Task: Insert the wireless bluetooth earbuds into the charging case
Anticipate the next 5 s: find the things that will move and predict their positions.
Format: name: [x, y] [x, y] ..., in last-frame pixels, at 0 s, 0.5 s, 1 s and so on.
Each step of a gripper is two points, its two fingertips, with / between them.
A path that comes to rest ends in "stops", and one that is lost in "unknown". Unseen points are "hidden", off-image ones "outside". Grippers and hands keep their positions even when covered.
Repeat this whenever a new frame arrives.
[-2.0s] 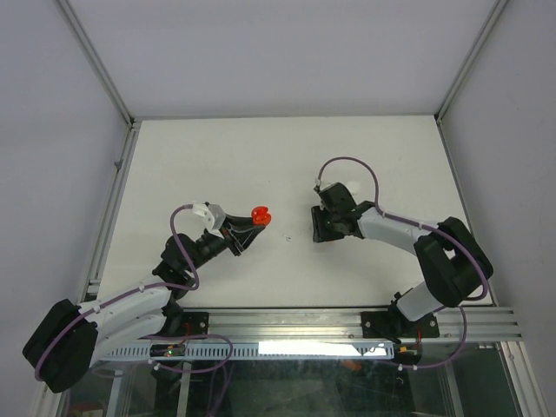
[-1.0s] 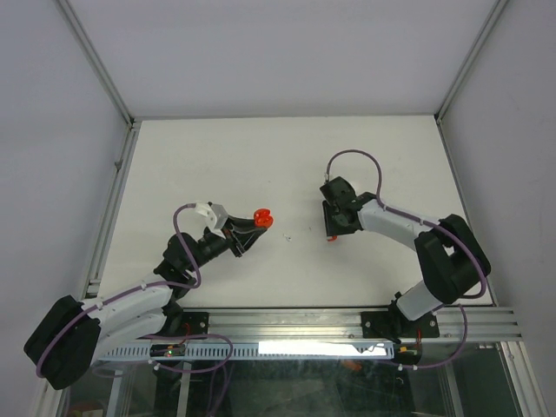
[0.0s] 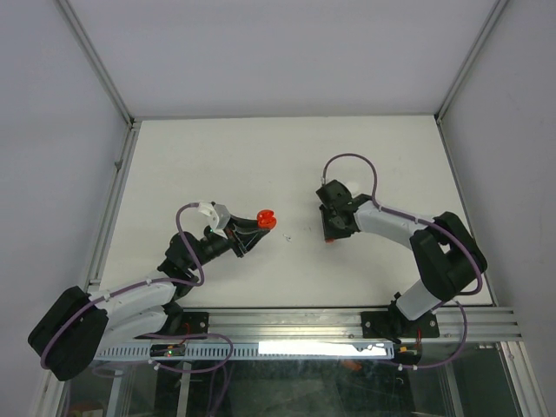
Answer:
robot's right gripper: [328, 238]/[334, 237] [325, 237]/[328, 236] [304, 207]/[307, 206] [280, 210]/[283, 207] [275, 208]/[278, 205] [272, 207]/[275, 204] [272, 210]/[275, 207] [271, 213]/[273, 209] [265, 219]/[268, 215] [268, 215]/[274, 209] [276, 208]/[287, 200]

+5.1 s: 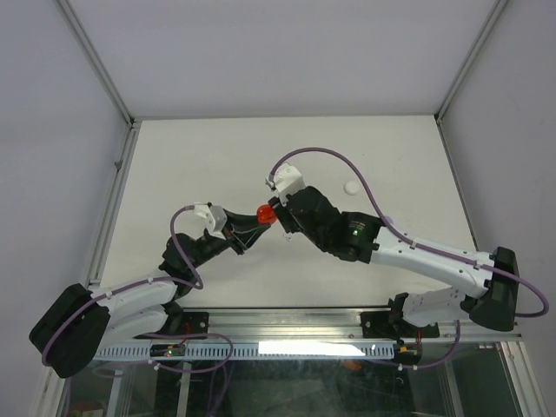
red charging case: [266, 214] [269, 221] [275, 221] [275, 220] [272, 218] [249, 203] [226, 205] [224, 211] stops
robot's left gripper: [266, 218]/[269, 223] [269, 223]/[272, 229] [275, 224]/[277, 230] [276, 223]/[278, 229] [274, 220]/[277, 224] [242, 201]/[246, 201] [224, 213]/[228, 210] [219, 219]/[229, 211] [207, 206]/[223, 198] [193, 193]/[215, 191] [199, 195]/[220, 195]
robot's right gripper: [279, 209]/[290, 200] [283, 199]/[301, 186] [273, 218]/[285, 208] [273, 224]/[279, 213] [275, 222]/[282, 210] [292, 208]/[311, 200] [303, 212]/[324, 204] [306, 214]/[329, 207] [318, 202]/[344, 198] [342, 184]/[366, 186] [341, 187]/[356, 188]

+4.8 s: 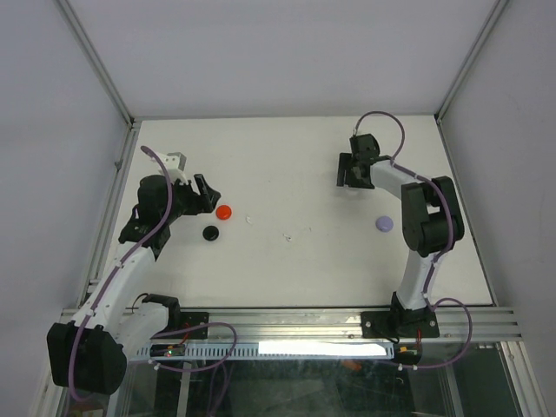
white charging case: [352, 188] [337, 195] hidden [308, 203] [308, 203] hidden hidden hidden hidden [274, 212] [269, 213]
robot's left gripper: [197, 194]/[219, 194] [202, 196]/[222, 196] [203, 195]/[223, 196] [201, 194]/[222, 194] [202, 194]/[222, 194] [200, 193]/[220, 193] [202, 194]/[221, 194] [210, 193]/[227, 194] [229, 195]/[240, 193] [254, 205]/[261, 204] [258, 206]/[264, 205]
robot's right gripper: [342, 183]/[360, 185] [329, 193]/[343, 192] [308, 218]/[327, 210] [321, 210]/[340, 205] [317, 198]/[337, 194] [297, 201]/[319, 195] [300, 208]/[318, 203] [302, 210]/[315, 207] [282, 210]/[294, 203] [268, 217]/[278, 205] [262, 219]/[272, 205]

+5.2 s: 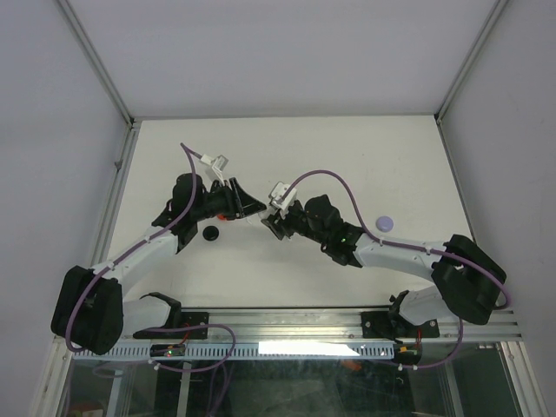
white charging case: [267, 214] [266, 214] [265, 214] [266, 215] [268, 216] [269, 217] [270, 220] [270, 222] stops
robot's left gripper: [259, 207]/[265, 206] [263, 208]/[265, 208] [260, 207]/[262, 208] [264, 210]/[265, 212] [266, 210]/[266, 214] [267, 213]/[267, 217] [268, 217]/[268, 221] [267, 217]/[267, 221] [264, 209]/[266, 226] [265, 207]/[270, 224] [265, 201]/[271, 215]
robot's right gripper: [262, 220]/[271, 206] [260, 222]/[270, 205] [270, 220]/[281, 198] [274, 226]/[277, 205] [270, 230]/[270, 215] [270, 232]/[269, 219] [269, 230]/[268, 222] stops

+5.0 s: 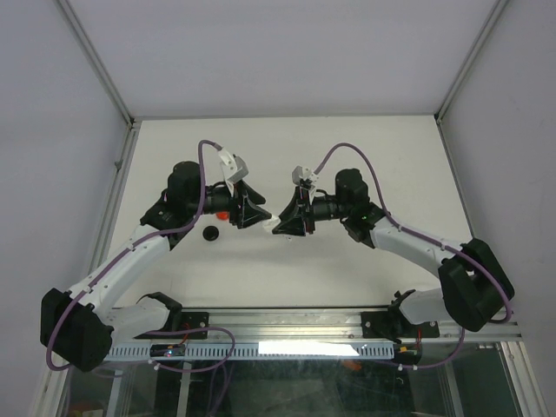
white charging case: [272, 224] [273, 223] [274, 222] [274, 222] [275, 222] [273, 228] [277, 228] [292, 223] [308, 217] [314, 216] [315, 217]
robot's left gripper: [265, 200]/[271, 213] [264, 197]/[271, 213] [268, 205]/[273, 223] [269, 209]/[274, 224] [270, 210]/[274, 222] [267, 202]/[273, 215] [263, 196]/[271, 211] [257, 200]/[268, 209] [251, 213]/[266, 216] [243, 217]/[253, 218] [243, 215]/[252, 217]
robot's right gripper: [272, 230]/[272, 225] [274, 232]/[273, 226] [273, 229]/[273, 224] [273, 229]/[273, 224] [274, 230]/[274, 225] [274, 235]/[274, 230] [276, 233]/[276, 227] [290, 233]/[292, 228] [308, 222]/[311, 217] [311, 223]/[315, 218] [312, 224]/[316, 219]

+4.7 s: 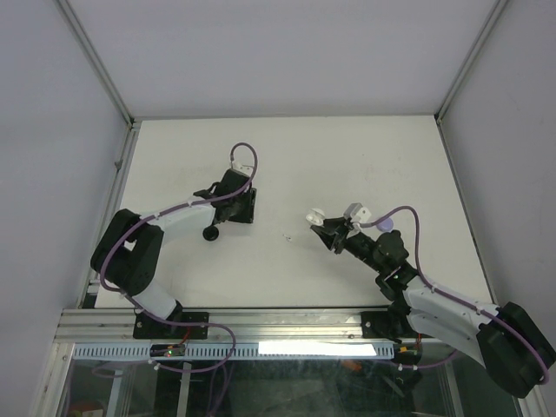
white charging case: [315, 217] [314, 217] [312, 221] [308, 222] [304, 218] [299, 209] [299, 207] stops
robot's left gripper: [242, 216]/[252, 218] [244, 216]/[252, 218] [245, 218]/[252, 220] [247, 219]/[251, 221] [256, 201]/[260, 203] [271, 189]/[275, 191] [280, 193]/[284, 197] [287, 195]/[291, 198] [291, 198]/[295, 202] [293, 200]/[296, 203] [295, 207]/[299, 212]
robot's right gripper: [312, 224]/[316, 220] [311, 225]/[315, 220] [309, 228]/[313, 223] [307, 230]/[310, 225] [301, 228]/[304, 223] [296, 215]/[300, 210] stops

